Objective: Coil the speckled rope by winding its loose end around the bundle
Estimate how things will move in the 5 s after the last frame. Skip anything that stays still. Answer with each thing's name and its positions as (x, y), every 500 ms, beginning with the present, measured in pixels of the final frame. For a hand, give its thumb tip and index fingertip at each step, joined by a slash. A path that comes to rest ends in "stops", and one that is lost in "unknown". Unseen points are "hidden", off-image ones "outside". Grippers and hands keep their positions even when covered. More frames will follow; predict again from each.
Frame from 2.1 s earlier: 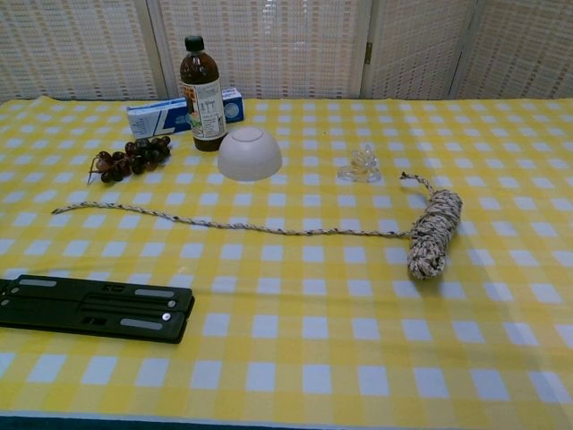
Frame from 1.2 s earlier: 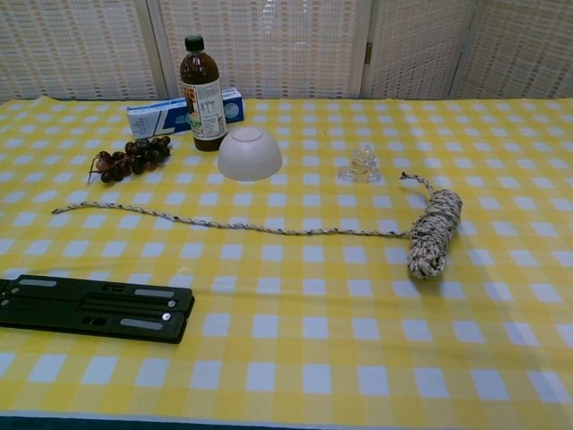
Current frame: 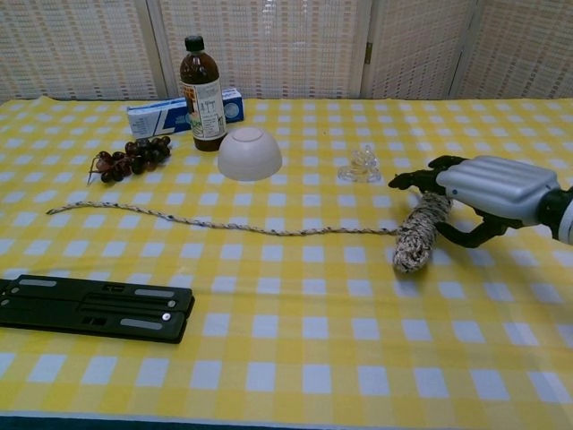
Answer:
speckled rope bundle: (416, 229) (410, 231) (409, 231) (403, 221) (401, 208) (407, 171) (411, 160) stops
left robot hand: outside outside outside outside outside (19, 209)/(54, 147) (91, 199)/(110, 164) (116, 202)/(124, 183) (110, 207)/(111, 195) (103, 210)/(104, 202) (102, 211)/(103, 205)
right robot hand: (437, 226)/(389, 185) (449, 252)/(413, 215) (441, 244)/(405, 211) (429, 237)/(399, 206) (421, 221)/(396, 192) (427, 186)/(401, 154) (430, 175)/(403, 143) (425, 173)/(400, 141) (424, 173)/(399, 141) (424, 175)/(399, 143) (425, 177)/(401, 146)

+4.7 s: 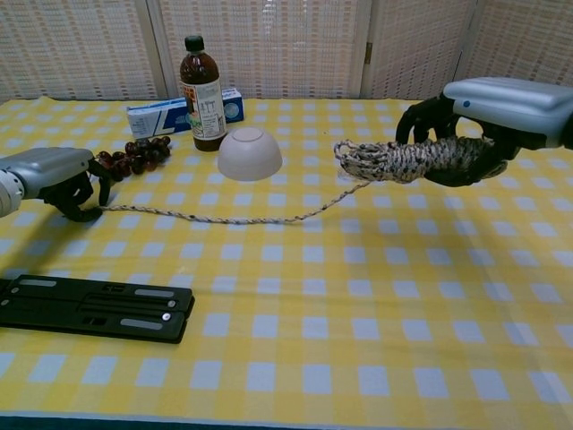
speckled rope bundle: (407, 160) (409, 163) (408, 161) (374, 161) (310, 177) (261, 186) (264, 114) (313, 54) (331, 46) (340, 50) (294, 92)
left robot hand: (101, 211)/(103, 204) (102, 211)/(104, 205) (102, 203)/(103, 198) (113, 147)/(114, 140) (157, 68)/(159, 59) (218, 23)/(217, 14) (189, 99)/(190, 89) (113, 181)/(118, 173) (93, 194)/(96, 187) (88, 186)/(89, 180) (110, 135)/(112, 128)
right robot hand: (424, 176)/(400, 144) (426, 178)/(401, 147) (424, 176)/(401, 144) (389, 178)/(366, 140) (328, 197)/(307, 156) (276, 207)/(261, 168) (267, 132)/(266, 95) (303, 48)/(316, 17) (317, 31)/(333, 3) (324, 34)/(340, 4) (292, 97)/(301, 51)

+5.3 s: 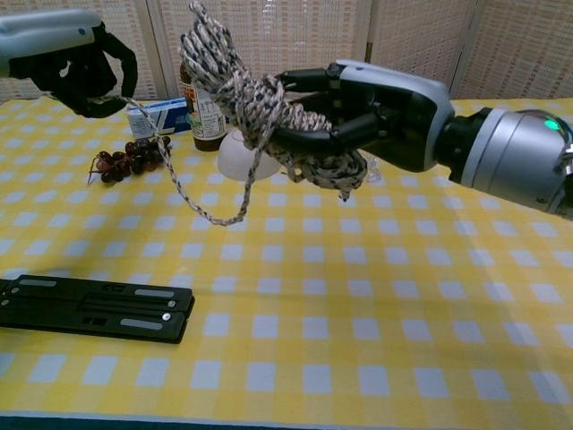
speckled rope bundle: (264, 118) (221, 164) (223, 163) (266, 96) (293, 58) (307, 49) (274, 71) (223, 104) (207, 119) (202, 123) (208, 112)
left robot hand: (124, 103)/(126, 96) (192, 47)/(195, 39) (244, 48)/(248, 39) (190, 98)/(193, 89) (151, 150)/(154, 140) (134, 139)/(136, 130) (145, 117)/(147, 109) (175, 86)/(180, 79) (193, 64)/(200, 56) (205, 47)/(210, 39) (204, 54)/(210, 45)
right robot hand: (271, 136)/(276, 81) (229, 185)/(230, 136) (217, 180)/(227, 145) (258, 101)/(275, 79) (284, 42)/(305, 29) (295, 29)/(315, 10) (267, 73)/(282, 34) (228, 125)/(232, 75) (211, 141)/(215, 96) (202, 142)/(213, 106) (196, 118)/(214, 90)

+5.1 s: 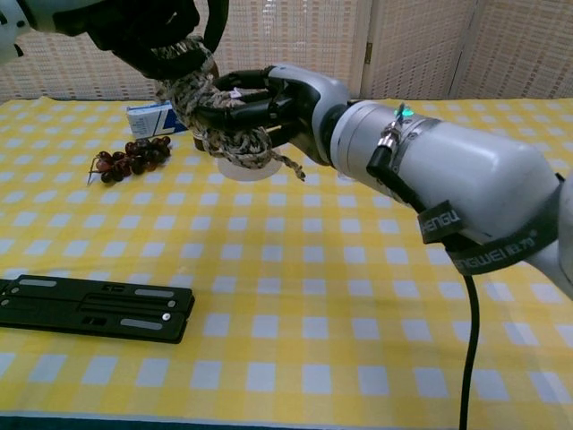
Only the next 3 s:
speckled rope bundle: (210, 109) (218, 86) (230, 67) (242, 57) (276, 44) (319, 40) (352, 41)
left robot hand: (203, 56)/(209, 47) (200, 64)/(206, 56) (181, 67)/(186, 58) (174, 84)/(197, 47) (151, 105)/(176, 61) (86, 104)/(105, 61) outside
right robot hand: (195, 112)/(215, 85) (201, 82)/(223, 56) (217, 65)/(238, 41) (225, 51)/(248, 27) (256, 37)/(276, 8) (304, 41)/(319, 2) (340, 47)/(355, 3)

